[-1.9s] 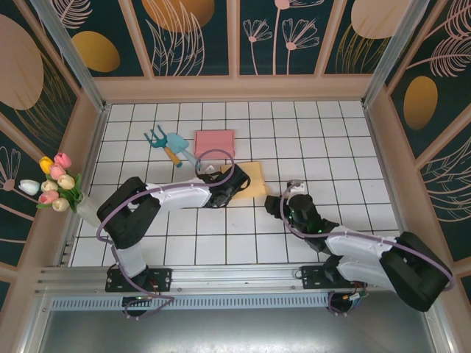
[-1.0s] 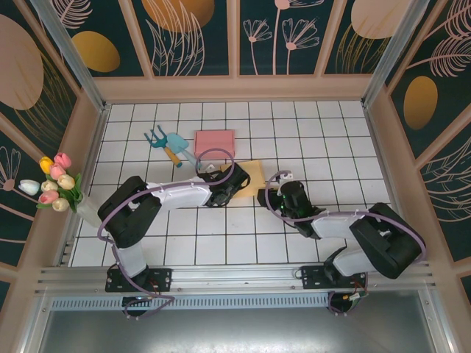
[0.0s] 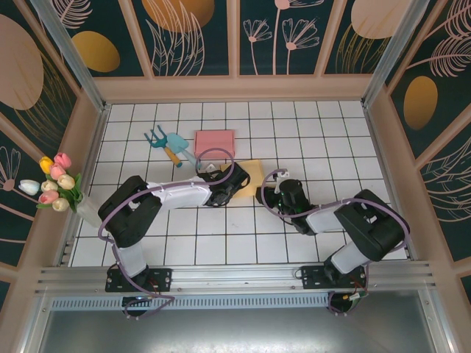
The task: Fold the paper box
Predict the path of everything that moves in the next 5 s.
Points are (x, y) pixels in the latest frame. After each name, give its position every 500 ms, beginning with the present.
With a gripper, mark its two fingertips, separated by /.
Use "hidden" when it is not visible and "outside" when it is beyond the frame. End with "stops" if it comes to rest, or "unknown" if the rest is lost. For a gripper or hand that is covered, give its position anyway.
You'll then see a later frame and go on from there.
robot's right gripper: (258, 189)/(266, 188) (258, 188)/(266, 188) (259, 188)/(267, 188) (261, 188)/(267, 188) (260, 188)/(266, 187) (260, 188)/(266, 188) (258, 186)/(266, 185) (260, 190)/(269, 190) (264, 190)/(270, 190) (264, 182)/(274, 183) (260, 186)/(267, 186)

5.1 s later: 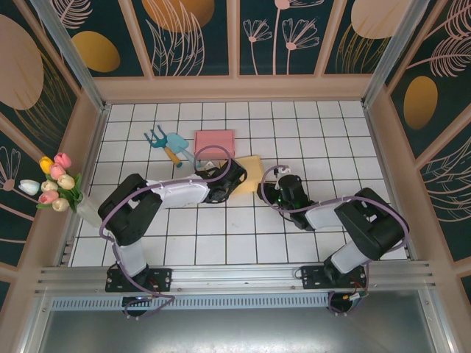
yellow paper box: (243, 176) (243, 176) (243, 175) (242, 174) (240, 171) (237, 166) (237, 165) (234, 167) (236, 171) stops
robot's left gripper: (221, 191)/(230, 182) (221, 190)/(230, 181) (221, 190)/(230, 181) (221, 190)/(230, 181) (221, 188)/(230, 179) (220, 185)/(229, 176) (220, 184)/(229, 176) (221, 186)/(231, 178) (223, 191)/(235, 185) (219, 179)/(234, 175) (217, 163)/(231, 162)
robot's right gripper: (260, 185)/(267, 185) (260, 185)/(266, 185) (260, 185)/(266, 185) (260, 184)/(266, 184) (259, 180)/(265, 180) (248, 175)/(254, 175) (248, 173)/(254, 173) (254, 168)/(257, 169) (255, 171)/(258, 172) (259, 172)/(262, 173) (258, 169)/(259, 170)

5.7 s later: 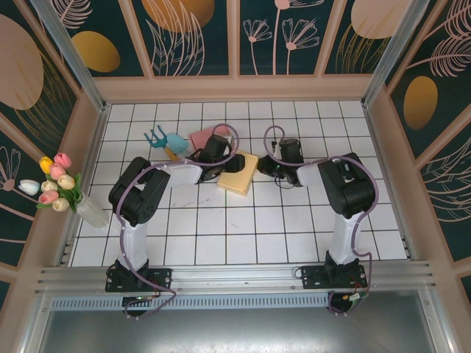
yellow paper box: (238, 172) (239, 179) (240, 180) (241, 180) (242, 180) (243, 179) (252, 170) (265, 155) (268, 147) (269, 143) (269, 143)
robot's left gripper: (230, 161)/(243, 162) (224, 162)/(241, 162) (218, 184)/(233, 183) (221, 176)/(237, 174) (201, 185)/(216, 179) (222, 198)/(233, 189) (234, 183)/(248, 175) (250, 153)/(266, 149) (247, 140)/(264, 136) (219, 144)/(241, 141) (152, 164)/(179, 156)
robot's right gripper: (257, 165)/(258, 165) (265, 183)/(266, 184) (249, 203)/(250, 203) (245, 201)/(247, 201) (263, 166)/(280, 168) (256, 163)/(270, 162) (259, 163)/(271, 163) (280, 145)/(292, 148) (279, 143)/(291, 147) (292, 137)/(312, 143) (317, 159)/(343, 165)

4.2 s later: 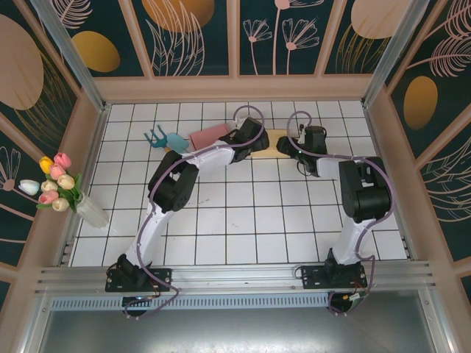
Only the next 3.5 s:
robot's left gripper: (242, 142)/(261, 138) (195, 139)/(220, 135) (128, 171)/(154, 160) (117, 175)/(144, 165) (118, 169)/(144, 161) (118, 167)/(144, 159) stops
robot's right gripper: (280, 142)/(294, 147) (307, 142)/(332, 148) (320, 159)/(346, 166) stops

